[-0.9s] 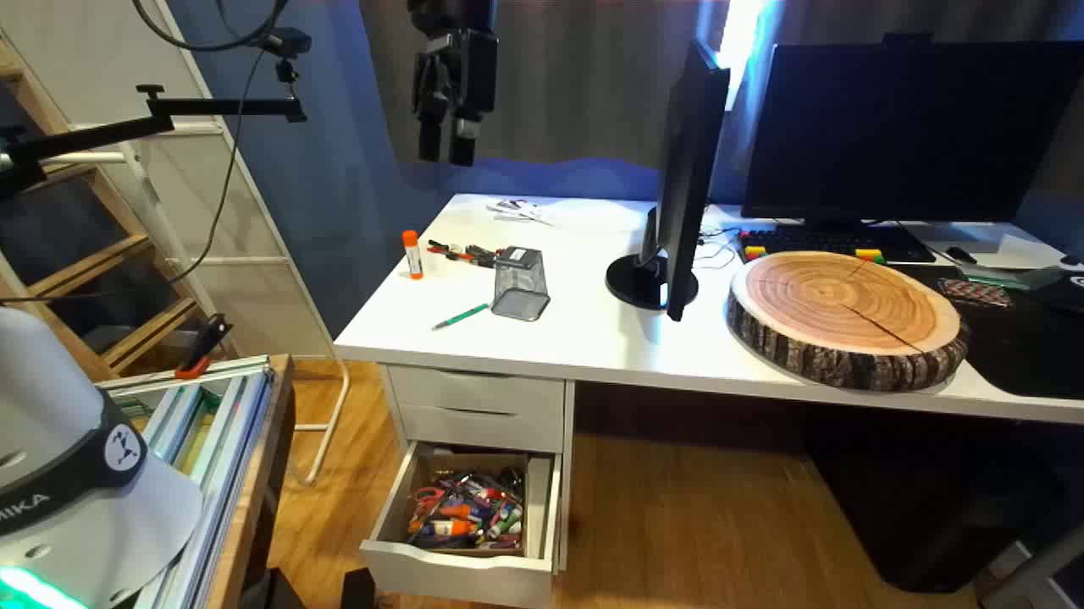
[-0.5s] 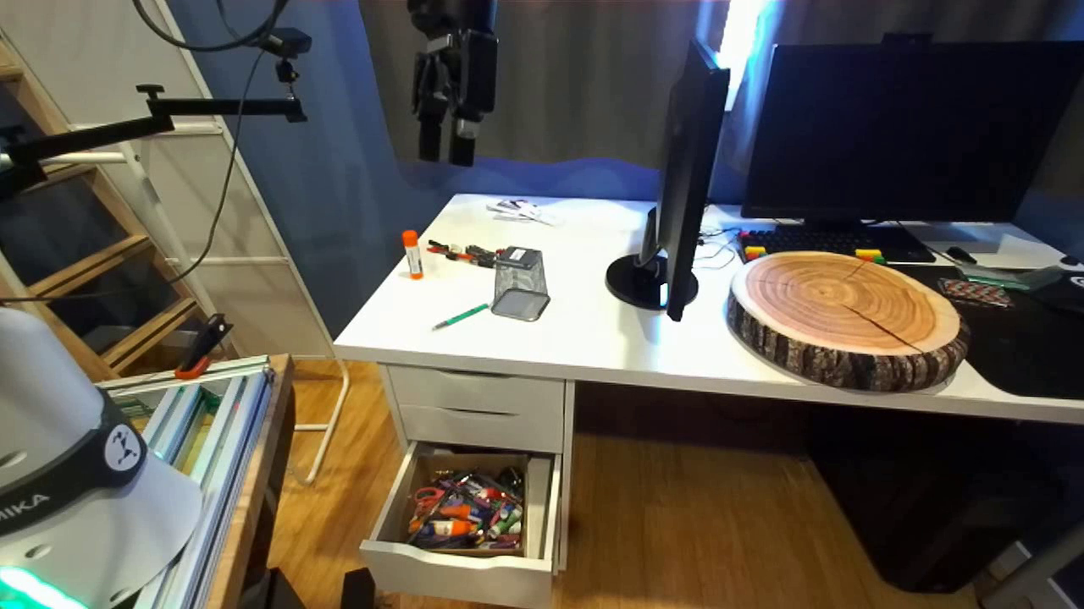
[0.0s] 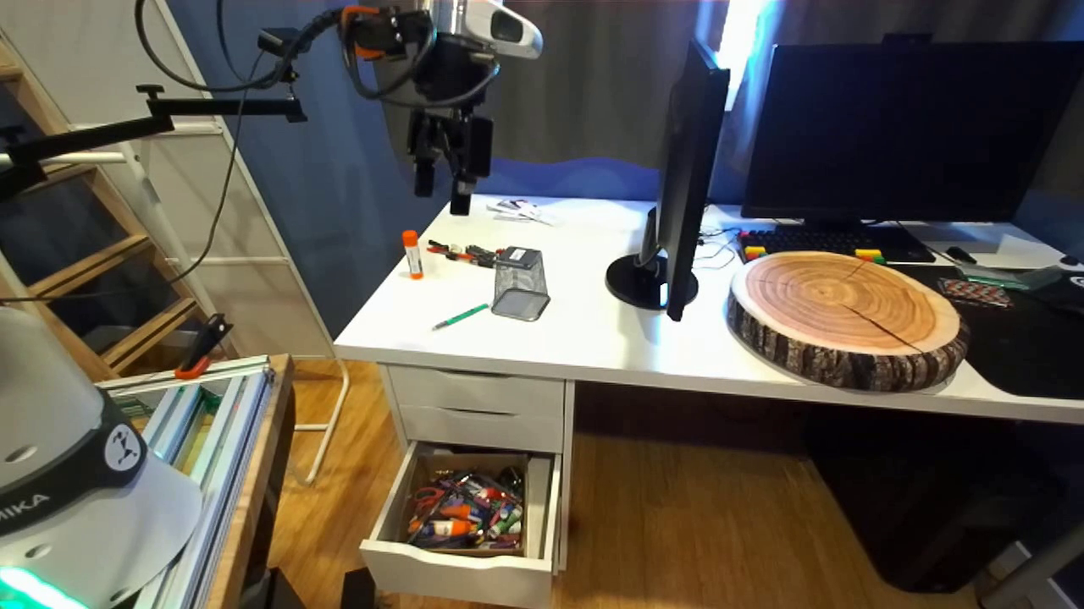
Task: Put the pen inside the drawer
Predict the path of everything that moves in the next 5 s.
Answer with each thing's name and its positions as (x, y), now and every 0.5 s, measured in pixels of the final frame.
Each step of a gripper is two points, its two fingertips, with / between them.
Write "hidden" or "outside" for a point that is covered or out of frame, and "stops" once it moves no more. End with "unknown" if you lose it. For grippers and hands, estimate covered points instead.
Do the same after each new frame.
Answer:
gripper: (462, 213)/(429, 197) (444, 266)/(413, 242) (448, 272)/(417, 247) (462, 284)/(426, 262) (469, 301)/(434, 281) (481, 311)/(449, 292) (485, 318)/(458, 300) (476, 321)/(465, 313) (470, 322)/(460, 314) (469, 320)/(466, 317) (474, 321)/(471, 318)

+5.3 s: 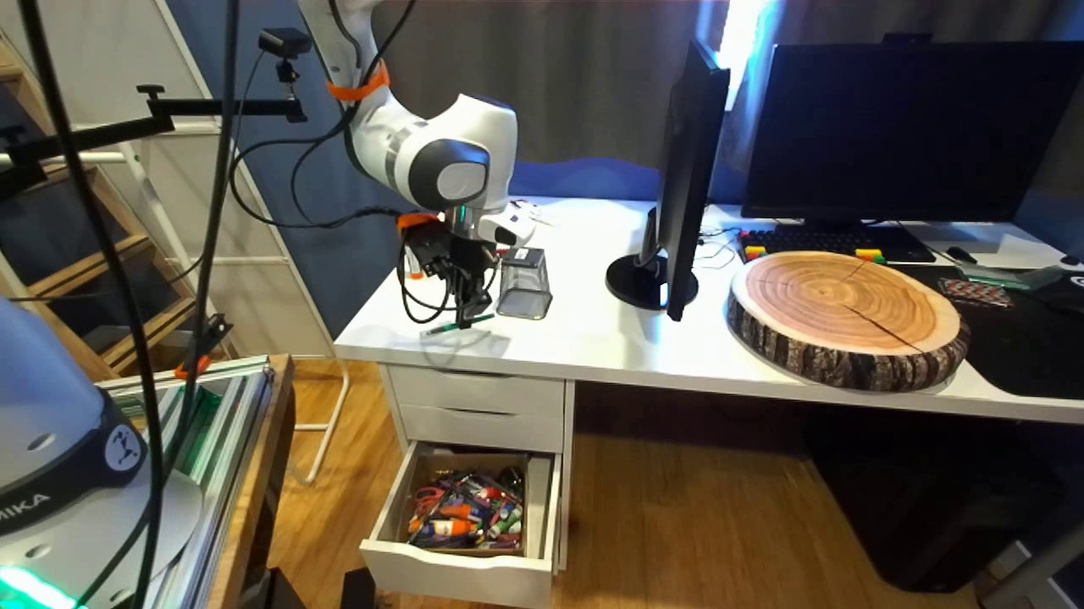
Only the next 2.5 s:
green pen: (459, 325) (436, 341) (441, 399) (466, 478) stops
gripper: (466, 326)/(464, 323) (439, 345)/(437, 341) (434, 353)/(433, 349) (438, 359)/(433, 338) (447, 337)/(436, 304) (442, 283)/(428, 256)

